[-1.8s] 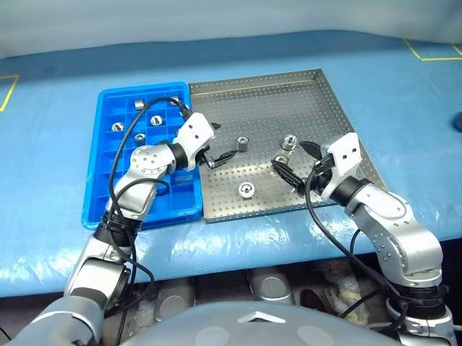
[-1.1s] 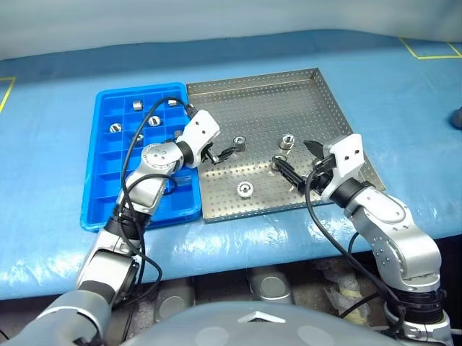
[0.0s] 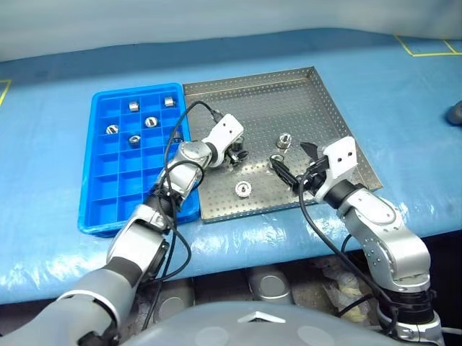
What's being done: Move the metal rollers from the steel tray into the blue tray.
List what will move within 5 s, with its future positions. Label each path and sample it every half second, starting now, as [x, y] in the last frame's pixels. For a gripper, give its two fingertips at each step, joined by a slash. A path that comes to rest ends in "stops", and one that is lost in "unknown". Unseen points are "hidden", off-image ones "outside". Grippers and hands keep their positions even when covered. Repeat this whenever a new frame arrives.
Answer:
metal roller: [238, 143] [196, 123] [155, 103] [134, 134] hidden hidden [117, 161] [122, 160] [127, 159] [118, 163] [112, 165]
metal roller: [243, 189] [244, 186] [245, 184] [257, 187] [264, 190] [255, 186] [248, 182] [254, 182] [260, 182] [257, 178] [242, 157]
metal roller: [297, 180] hidden hidden hidden hidden hidden [302, 180] hidden hidden [307, 182] [304, 180]
metal roller: [276, 161] [276, 160] [276, 159] hidden hidden hidden [280, 160] [287, 162] [295, 164] [286, 162] [282, 160]
metal roller: [284, 141] [285, 139] [286, 138] [304, 145] [315, 149] [301, 144] [289, 140] [297, 142] [305, 145] [295, 142] [290, 140]
metal roller: hidden hidden hidden [338, 169] [349, 174] [335, 168] [323, 162] [331, 165] [340, 168] hidden hidden
left gripper: [235, 138]/[248, 153] [192, 120]/[207, 129] [149, 102]/[166, 105] [128, 128]/[151, 130] [152, 116]/[183, 125] [203, 148]/[225, 163] [242, 175]/[255, 188] [246, 167]/[258, 181] [250, 159]/[261, 174] [256, 171]/[263, 183] [242, 151]/[248, 160]
right gripper: [270, 158]/[300, 143] [262, 160]/[291, 144] [254, 161]/[281, 145] [247, 162]/[273, 145] [245, 163]/[269, 145] [273, 165]/[299, 152] [295, 166]/[322, 158] [286, 164]/[313, 155] [276, 162]/[303, 151] [302, 161]/[329, 154] [292, 159]/[320, 152]

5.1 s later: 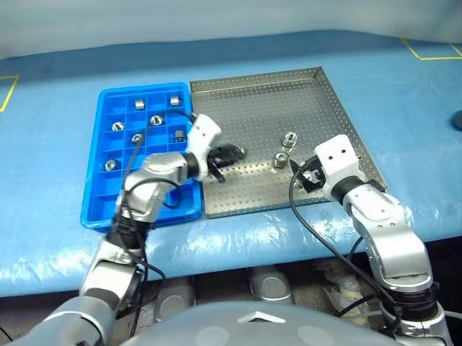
metal roller: [111, 165] [131, 154] [137, 151] [134, 153] [125, 158] [116, 163] [96, 176] [82, 187] [83, 186] [84, 185] [95, 178]
metal roller: [238, 152] [164, 167] [132, 173] [132, 173] [124, 175] [115, 178] [96, 192] [82, 203] [83, 202] [84, 201] [94, 194]
metal roller: [303, 180] hidden hidden hidden hidden [308, 182] [289, 173] [272, 164] [272, 152] [272, 140] [238, 133]
metal roller: [281, 160] hidden hidden hidden hidden [287, 162] hidden hidden hidden [268, 144] [279, 148]
metal roller: [289, 140] [308, 147] [316, 150] [313, 149] [305, 145] [296, 142] hidden hidden hidden [269, 128] [279, 133]
metal roller: hidden [349, 174] [350, 175] [351, 175] hidden hidden [310, 155] [295, 148] [296, 148] [296, 148] [308, 154]
left gripper: [238, 146]/[245, 155] [162, 162]/[173, 169] [126, 167]/[146, 176] [153, 158]/[175, 170] [212, 149]/[231, 163] [271, 140]/[287, 156] [277, 151]/[288, 164] [275, 156]/[282, 166] [275, 142]/[281, 149] [274, 128]/[280, 132] [240, 126]/[246, 129]
right gripper: [289, 159]/[318, 151] [264, 162]/[291, 145] [255, 164]/[281, 142] [264, 163]/[290, 144] [284, 161]/[310, 149] [303, 159]/[331, 153] [317, 161]/[345, 154] [320, 160]/[349, 152] [316, 160]/[345, 152] [311, 159]/[342, 151] [291, 156]/[323, 147]

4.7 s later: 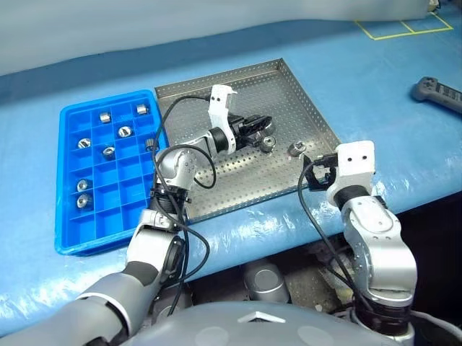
metal roller: [84, 185] [102, 174] [121, 162] [136, 153] hidden hidden hidden [125, 158] stops
metal roller: [84, 201] [101, 189] [119, 177] [133, 168] hidden hidden hidden [123, 172] stops
metal roller: [263, 123] [221, 140] [178, 157] [151, 175] hidden hidden hidden hidden hidden hidden hidden
metal roller: [268, 144] [287, 150] [306, 156] [321, 161] hidden hidden hidden [307, 158] [306, 158] [310, 154] [297, 153]
metal roller: [269, 128] [286, 136] [303, 143] [316, 149] hidden hidden hidden [305, 145] [305, 145] [306, 143] [284, 142]
metal roller: [297, 149] [315, 158] [333, 167] [348, 174] [348, 174] [347, 173] [347, 173] hidden [339, 168] [339, 168] hidden
left gripper: [266, 116]/[272, 118] [222, 133]/[228, 135] [178, 149]/[184, 153] [148, 167]/[154, 170] [158, 155]/[165, 158] [169, 143]/[176, 145] [185, 134]/[193, 136] [217, 135]/[226, 139] [217, 137]/[226, 141] [223, 141]/[232, 145] [226, 138]/[234, 142]
right gripper: [304, 154]/[337, 149] [283, 158]/[313, 146] [261, 161]/[289, 144] [244, 164]/[270, 142] [250, 160]/[277, 139] [255, 155]/[284, 136] [268, 151]/[297, 136] [299, 149]/[325, 145] [296, 154]/[318, 152] [302, 152]/[319, 150] [286, 153]/[303, 145]

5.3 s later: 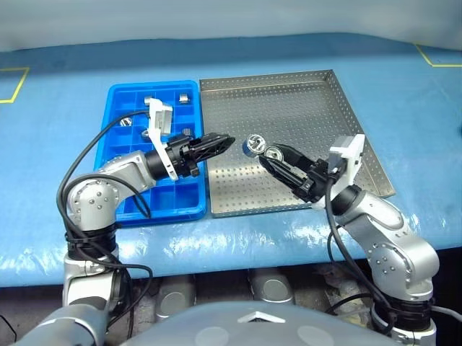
metal roller: [273, 154] [276, 149] [263, 158] [263, 159] [280, 157] [274, 148] [254, 146] [247, 147] [233, 150] [182, 175] [173, 189]
metal roller: [254, 145] [258, 138] [244, 147] [242, 150] [247, 158] [217, 139] [184, 134] [173, 147] [171, 150] stops
left gripper: [228, 135]/[235, 139] [237, 146]/[252, 164] [239, 140]/[254, 156] [238, 142]/[255, 155] [242, 151]/[258, 160] [214, 133]/[227, 140] [181, 128]/[195, 134] [167, 135]/[188, 142] [160, 124]/[185, 132] [143, 90]/[170, 97] [151, 105]/[178, 114]
right gripper: [259, 156]/[275, 144] [263, 150]/[279, 138] [250, 162]/[264, 147] [250, 163]/[264, 148] [269, 161]/[283, 146] [263, 152]/[278, 137] [240, 149]/[257, 134] [232, 150]/[248, 134] [219, 153]/[235, 138] [170, 179]/[185, 166] [169, 180]/[184, 168]

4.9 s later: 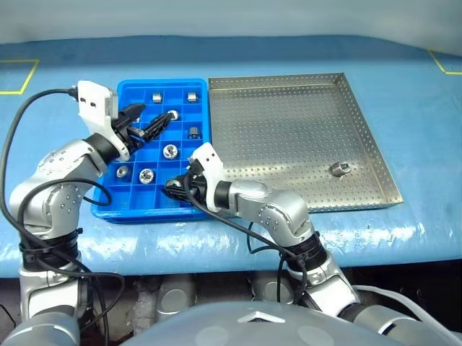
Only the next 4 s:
metal roller: hidden hidden [113, 165] [115, 164] hidden [126, 157] [126, 157] [128, 156] [131, 155]
metal roller: [123, 172] hidden [111, 180] [113, 178] hidden [123, 172] [123, 172] [125, 171] [127, 169]
metal roller: [173, 187] [170, 198] [165, 203] [163, 204] [162, 203] [166, 200] [170, 198] [171, 197] [173, 197]
metal roller: [170, 151] [172, 150] [163, 152] [161, 153] hidden [172, 150] [172, 150] [174, 149] [176, 149]
metal roller: [340, 169] [341, 169] [332, 165] [329, 164] [315, 149] [245, 150] [202, 158] [200, 167] [201, 172]
left gripper: [146, 105]/[173, 113] [172, 108]/[195, 118] [216, 134]/[235, 152] [230, 146]/[248, 167] [208, 131]/[229, 149] [154, 109]/[180, 121] [129, 112]/[158, 122] [124, 138]/[151, 140] [121, 150]/[147, 146]
right gripper: [162, 190]/[175, 177] [198, 142]/[220, 131] [287, 154]/[307, 150] [321, 162]/[339, 160] [303, 147]/[322, 140] [231, 150]/[248, 141] [187, 160]/[204, 151] [178, 164]/[202, 144] [177, 161]/[206, 136]

